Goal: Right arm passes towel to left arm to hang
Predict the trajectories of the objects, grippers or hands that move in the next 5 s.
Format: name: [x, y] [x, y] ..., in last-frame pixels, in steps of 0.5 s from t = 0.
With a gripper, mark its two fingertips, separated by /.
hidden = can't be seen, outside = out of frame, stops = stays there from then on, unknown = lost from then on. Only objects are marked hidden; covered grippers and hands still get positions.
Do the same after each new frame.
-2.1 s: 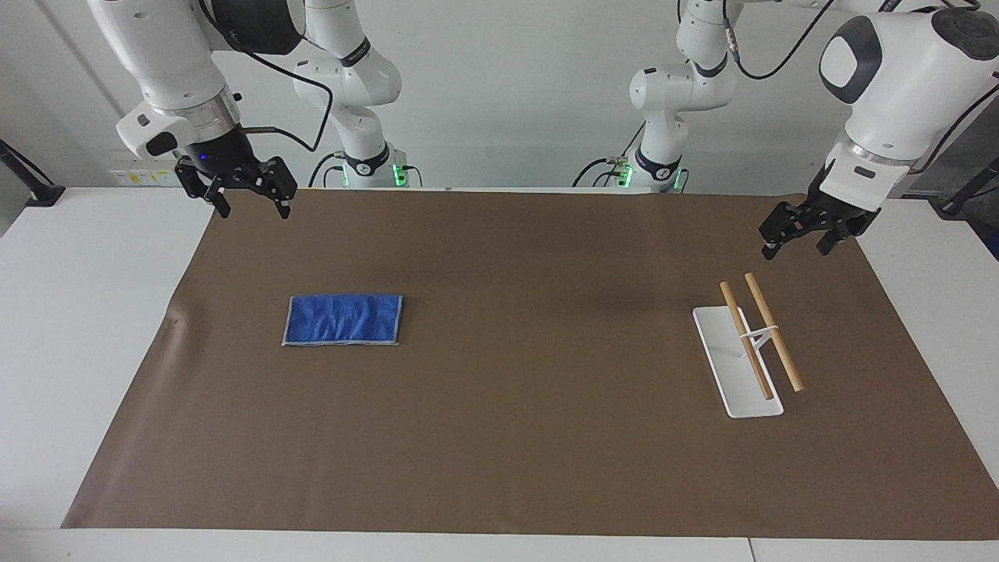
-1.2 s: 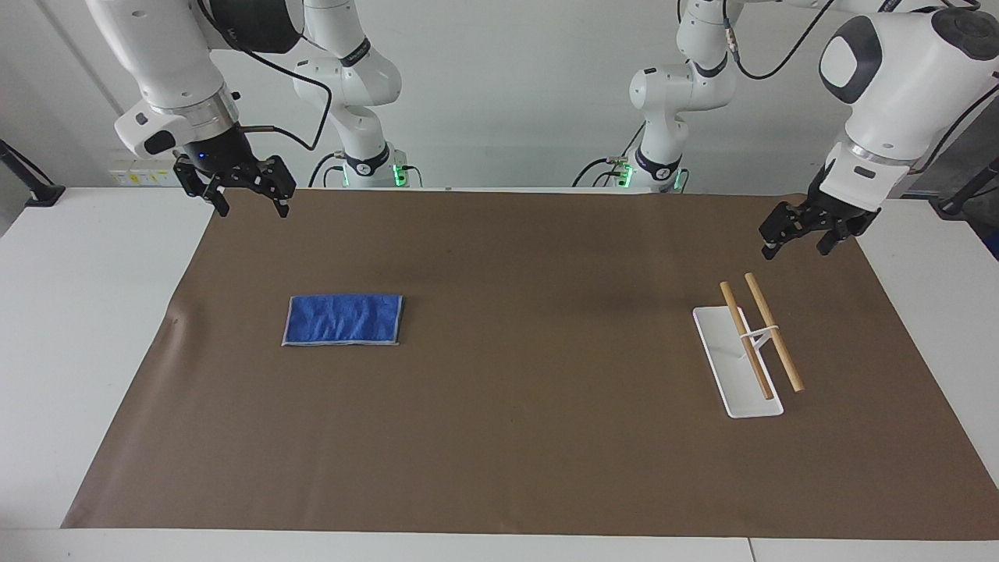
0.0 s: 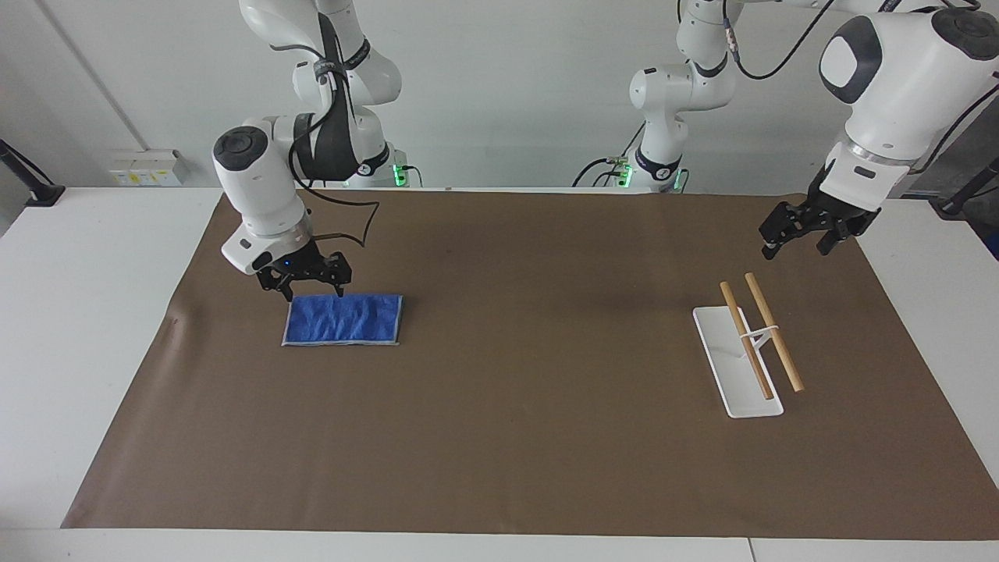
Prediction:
blue towel: [343, 320] [343, 320] [343, 320] [343, 320] [349, 322] [370, 330] [402, 326] [483, 315] [547, 300] [592, 285] [593, 285]
robot's left gripper: [770, 255]/[821, 250] [770, 255]/[821, 250] [770, 255]/[821, 250] [770, 255]/[821, 250] [770, 255]/[821, 250] [770, 255]/[821, 250] [770, 255]/[821, 250] [770, 255]/[821, 250] [770, 255]/[821, 250] [775, 258]/[816, 242] [762, 283]/[781, 256]
robot's right gripper: [291, 296]/[338, 292] [308, 317]/[350, 311] [309, 316]/[350, 310] [312, 318]/[352, 312] [324, 320]/[342, 317] [352, 316]/[354, 316] [387, 305]/[389, 305] [478, 294]/[480, 293] [557, 285]/[558, 284] [589, 271]/[590, 270] [587, 273]/[588, 272]

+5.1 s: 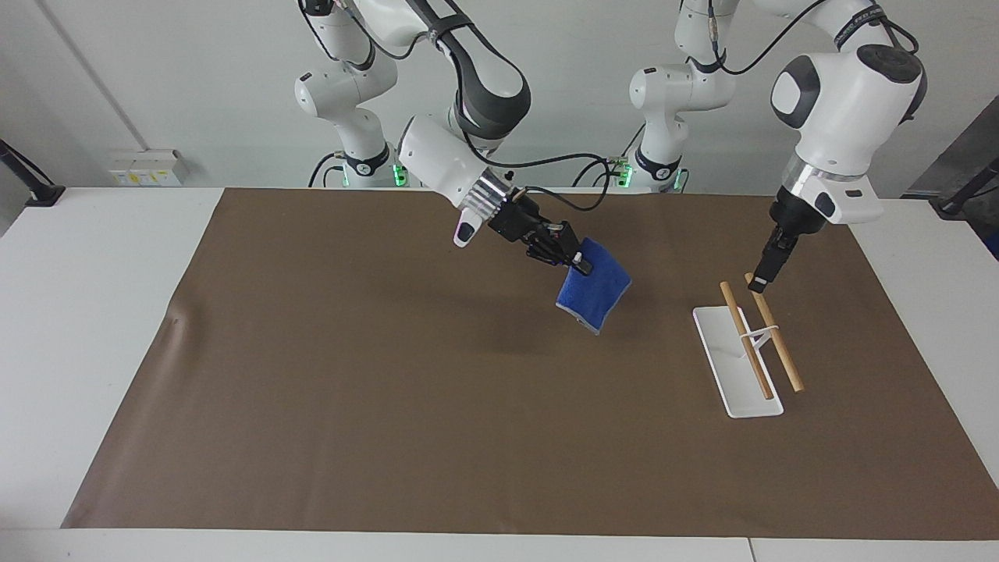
blue towel: [593, 286] [612, 279] [641, 292] [642, 291] [640, 290] [639, 290] [640, 290] [643, 291] stops
robot's left gripper: [758, 288]/[772, 260] [737, 309]/[728, 279] [716, 321]/[698, 291] [705, 320]/[688, 289] [696, 318]/[679, 291] [692, 316]/[681, 289] [684, 308]/[681, 280] [684, 306]/[673, 276] [695, 313]/[683, 294] [690, 309]/[686, 302] [691, 307]/[691, 306]
robot's right gripper: [588, 273]/[589, 272] [608, 268]/[609, 268] [635, 284]/[636, 285] stops

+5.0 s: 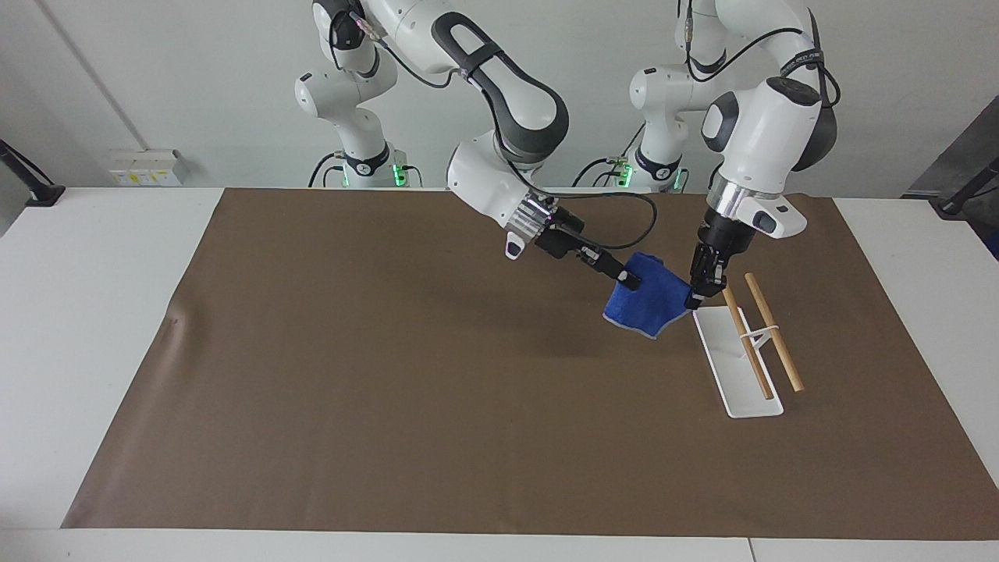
blue towel: [648, 297] [670, 313] [697, 329] [726, 336] [746, 339] [771, 343] [773, 342] [762, 339] [757, 334] stops
robot's left gripper: [691, 307]/[691, 306] [701, 311]/[701, 310] [718, 317]/[718, 316] [756, 327]/[756, 326] [789, 335]/[789, 334] [845, 333]/[845, 332] [835, 330]/[836, 329] [816, 313]/[816, 312] [805, 304]/[806, 303] [811, 309]/[812, 308] [804, 314]/[805, 314]
robot's right gripper: [637, 286]/[638, 286] [625, 294]/[627, 296] [545, 333]/[567, 329] [465, 375]/[499, 368] [377, 399]/[422, 387] [284, 355]/[337, 343] [251, 298]/[306, 298] [207, 230]/[259, 234] stops

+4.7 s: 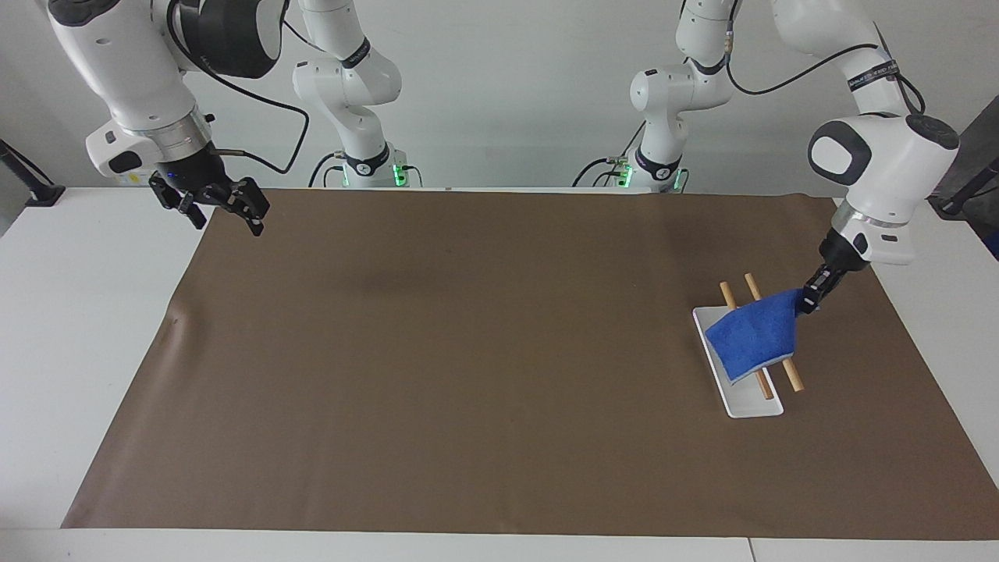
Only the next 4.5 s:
robot's left gripper: [807, 310]/[807, 310] [803, 318]/[804, 318] [796, 322]/[799, 320] [796, 327]/[815, 312] [809, 314]/[831, 300] [780, 273]/[811, 262] [774, 244]/[811, 235] [793, 243]/[841, 233] [802, 245]/[850, 235] [806, 243]/[858, 237]
robot's right gripper: [204, 226]/[257, 232] [205, 225]/[257, 231] [211, 226]/[265, 231] [231, 225]/[283, 231] [231, 225]/[283, 231] [226, 217]/[280, 223] stops

